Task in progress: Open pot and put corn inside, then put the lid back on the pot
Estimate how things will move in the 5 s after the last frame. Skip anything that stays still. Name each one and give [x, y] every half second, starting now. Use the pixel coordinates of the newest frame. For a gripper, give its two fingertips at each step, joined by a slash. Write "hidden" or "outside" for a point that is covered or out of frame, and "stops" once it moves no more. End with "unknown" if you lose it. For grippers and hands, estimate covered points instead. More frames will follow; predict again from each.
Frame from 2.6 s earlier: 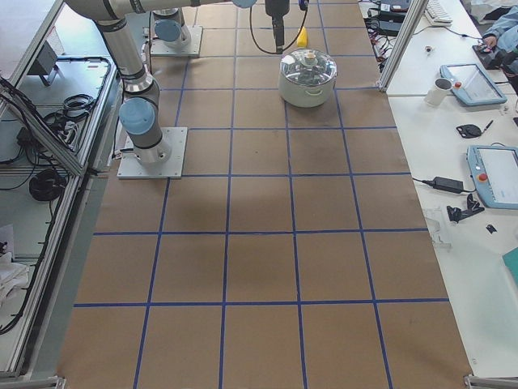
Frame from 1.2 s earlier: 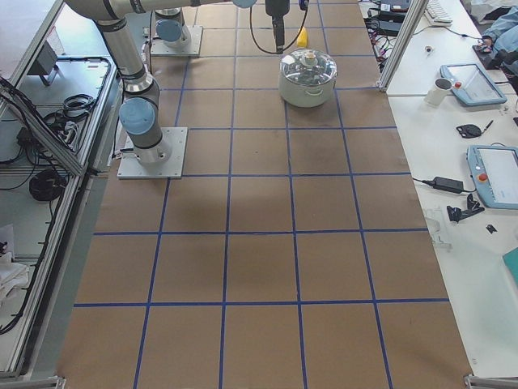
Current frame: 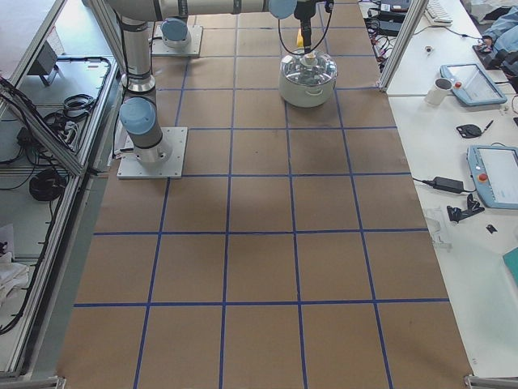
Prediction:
glass pot lid: [308, 66] [308, 66] [308, 66] [309, 65] [311, 61] [301, 55] [287, 49] [278, 45] stops
yellow corn cob: [302, 37] [302, 37] [302, 37] [302, 37] [302, 36] [303, 28] [305, 18] [307, 18] [309, 36] [312, 53] [313, 66]
robot's left gripper: [311, 16]/[296, 20] [315, 26]/[299, 29] [312, 34]/[297, 36] [309, 38]/[294, 39] [308, 40]/[294, 41] [305, 39]/[298, 40] [307, 22]/[299, 23] [308, 17]/[302, 20] [318, 36]/[311, 39] [319, 56]/[312, 59] [316, 65]/[310, 68]
robot's right gripper: [306, 41]/[307, 55] [312, 49]/[312, 62] [313, 54]/[314, 66] [313, 58]/[314, 66] [315, 54]/[316, 61] [310, 39]/[311, 47] [288, 34]/[289, 42] stops

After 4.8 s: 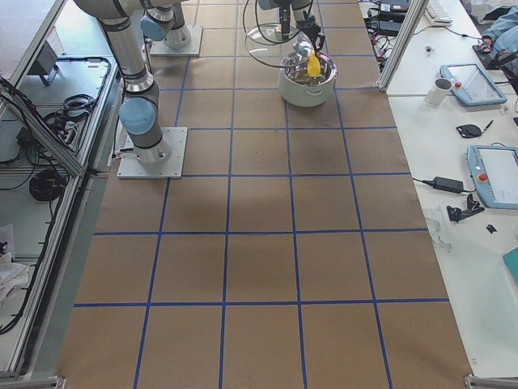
glass pot lid: [278, 45] [279, 46] [279, 46] [278, 46] [286, 48] [296, 51] [306, 54] [307, 60] stops
yellow corn cob: [313, 64] [314, 68] [313, 72] [310, 75] stops
robot's left gripper: [317, 63]/[310, 66] [316, 67]/[310, 69] [321, 58]/[305, 67] [321, 41]/[305, 51] [320, 14]/[308, 24] outside/[302, 9] outside outside/[286, 1] outside/[285, 5] stops
robot's right gripper: [285, 34]/[286, 42] [285, 34]/[286, 42] [285, 35]/[286, 43] [285, 35]/[286, 43] [286, 35]/[287, 43] [303, 37]/[303, 46] [312, 46]/[312, 54] [313, 55]/[313, 62] stops

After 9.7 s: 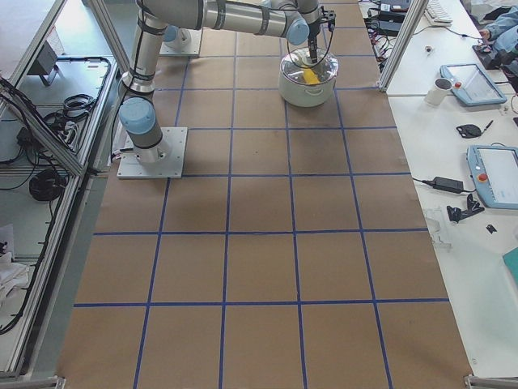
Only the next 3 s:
robot's right gripper: [315, 58]/[316, 65] [314, 58]/[315, 65] [314, 59]/[314, 66] [314, 60]/[314, 67] [310, 46]/[311, 60] [293, 50]/[294, 64] [272, 48]/[273, 62]

